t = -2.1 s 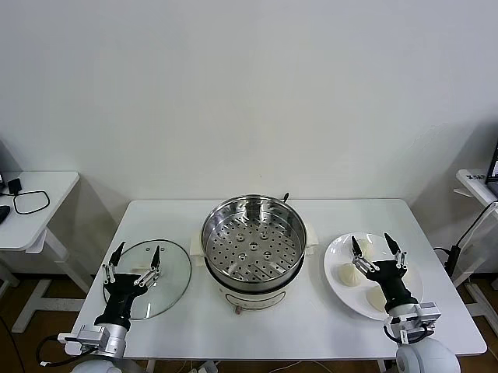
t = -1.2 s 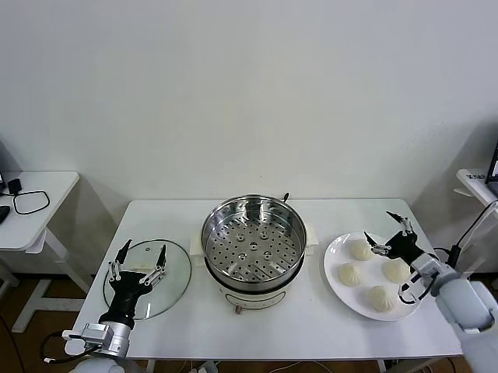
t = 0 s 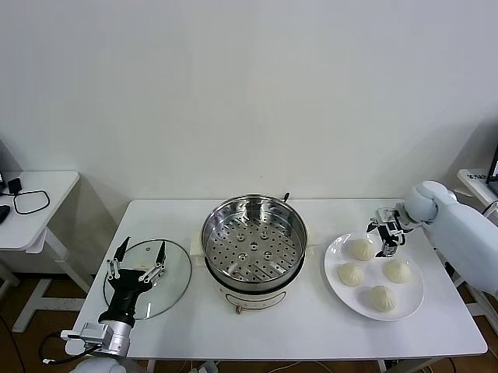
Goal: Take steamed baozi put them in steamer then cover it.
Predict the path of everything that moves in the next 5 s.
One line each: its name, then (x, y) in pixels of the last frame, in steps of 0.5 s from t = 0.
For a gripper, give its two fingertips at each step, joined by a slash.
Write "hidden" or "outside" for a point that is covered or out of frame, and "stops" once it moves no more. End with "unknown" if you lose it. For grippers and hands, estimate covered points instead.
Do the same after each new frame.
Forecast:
white baozi: (361, 249) (361, 249) (360, 250) (361, 242) (350, 217) (308, 196) (269, 204) (251, 218) (251, 223) stops
robot's left gripper: (127, 238)/(163, 242) (126, 240)/(163, 243) (126, 239)/(163, 243) (126, 238)/(162, 242) (124, 236)/(161, 240) (117, 237)/(154, 241) (107, 241)/(144, 244) (101, 244)/(138, 247) (98, 246)/(136, 248) (98, 245)/(136, 248) (103, 243)/(141, 246)
robot's right gripper: (371, 233)/(379, 258) (364, 238)/(373, 262) (362, 241)/(370, 261) (364, 235)/(372, 255) (342, 199)/(359, 217) (287, 190)/(312, 197) (253, 208)/(276, 209) (245, 219)/(267, 220) (242, 213)/(271, 218) (305, 187)/(328, 208) (347, 224)/(361, 250)

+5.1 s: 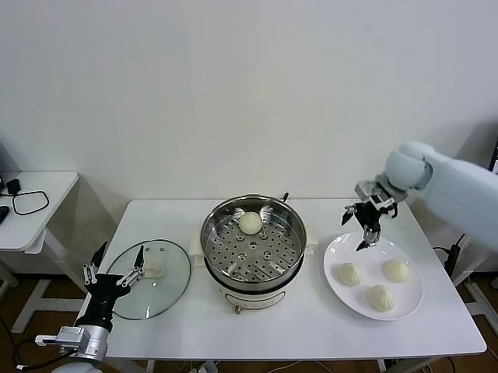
white baozi: (350, 274) (350, 274) (350, 274) (350, 273) (351, 268) (335, 235) (283, 222) (239, 231) (228, 243) stops
robot's right gripper: (350, 231)/(363, 257) (354, 255)/(364, 280) (353, 261)/(362, 287) (352, 264)/(360, 285) (355, 256)/(363, 277) (338, 215)/(346, 238) (277, 208)/(285, 232) (238, 221)/(246, 243) (229, 228)/(237, 252) (267, 206)/(277, 231) (347, 226)/(362, 253)

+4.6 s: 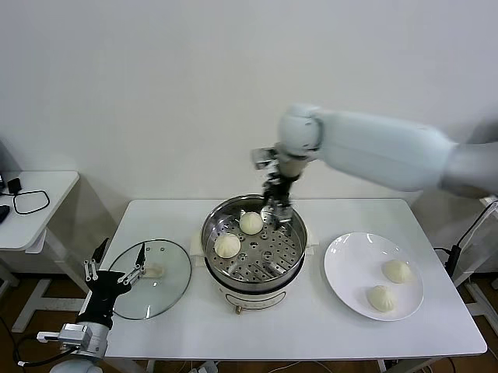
white baozi: (381, 298) (381, 298) (381, 298) (381, 298) (380, 298) (380, 295) (378, 262) (339, 213) (290, 219) (255, 241) (247, 259)
robot's right gripper: (284, 204)/(295, 230) (358, 236)/(374, 263) (380, 273)/(398, 301) (384, 282)/(401, 310) (379, 283)/(393, 311) (379, 285)/(391, 308) (377, 250)/(389, 272) (330, 196)/(350, 214) (268, 210)/(295, 217) (244, 242)/(271, 244) (238, 259)/(265, 259)

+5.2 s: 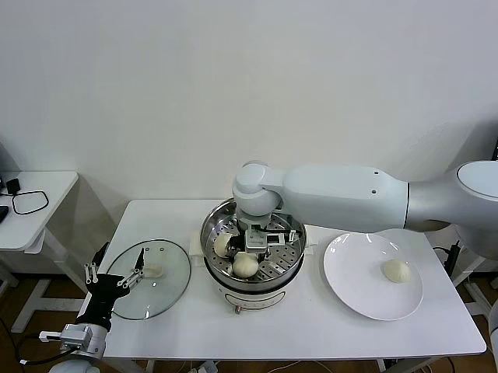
white baozi: (397, 270) (397, 270) (397, 270) (397, 270) (397, 270) (396, 270) (395, 270) (394, 261) (366, 245) (320, 229) (296, 231)
robot's left gripper: (105, 243)/(142, 249) (106, 243)/(144, 248) (110, 241)/(147, 248) (116, 239)/(153, 246) (119, 240)/(156, 247) (120, 240)/(157, 247) (123, 239)/(159, 247) (123, 237)/(160, 245) (130, 236)/(167, 245) (129, 234)/(166, 243) (121, 236)/(158, 244)
robot's right gripper: (237, 262)/(264, 262) (246, 240)/(278, 245) (319, 211)/(344, 233) (378, 240)/(394, 267) (400, 255)/(413, 281) (397, 258)/(409, 284) (396, 260)/(407, 283) (396, 255)/(406, 277) (371, 228)/(380, 252) (322, 216)/(331, 241) (288, 217)/(296, 239)

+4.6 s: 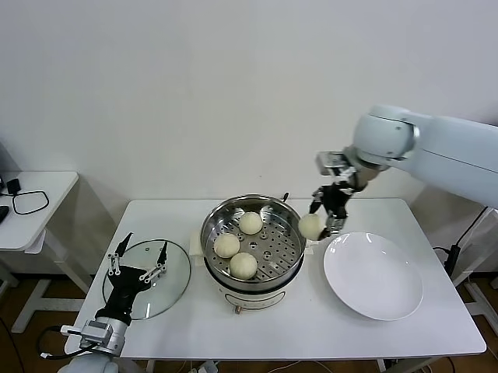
white baozi: (311, 226) (292, 232) (275, 238) (272, 242) stops
robot's left gripper: (129, 234)/(165, 243) (120, 236)/(156, 244) (117, 239)/(153, 246) (115, 241)/(151, 248) (116, 240)/(152, 248) (121, 236)/(157, 245) (131, 229)/(167, 240) (133, 228)/(170, 239) (123, 238)/(158, 250) (133, 261)/(151, 278) (138, 267)/(147, 284)
robot's right gripper: (313, 215)/(323, 239) (284, 220)/(293, 242) (279, 228)/(287, 249) (275, 231)/(284, 252) (277, 221)/(287, 246) (286, 197)/(291, 225) (300, 150)/(285, 176) (345, 164)/(315, 177) (368, 209)/(335, 212) (373, 224)/(340, 225) (374, 229)/(342, 228)

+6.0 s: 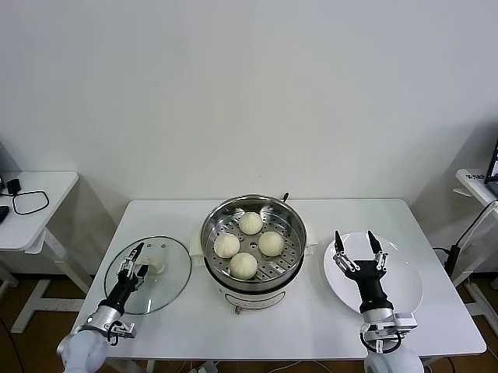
glass lid with white handle: (148, 275) (149, 270) (146, 267) (136, 248) (139, 233) (192, 228) (233, 229) (244, 231) (248, 233) (251, 235) (254, 236)
robot's left gripper: (143, 245)/(149, 261) (148, 245)/(152, 255) (150, 248)/(151, 251) (127, 231)/(128, 233) (132, 208)/(133, 211) (189, 201)/(190, 204) (234, 202)/(234, 205) (248, 204)/(248, 207) (255, 207)/(255, 210) (259, 209)/(259, 211) (259, 211)/(259, 214)

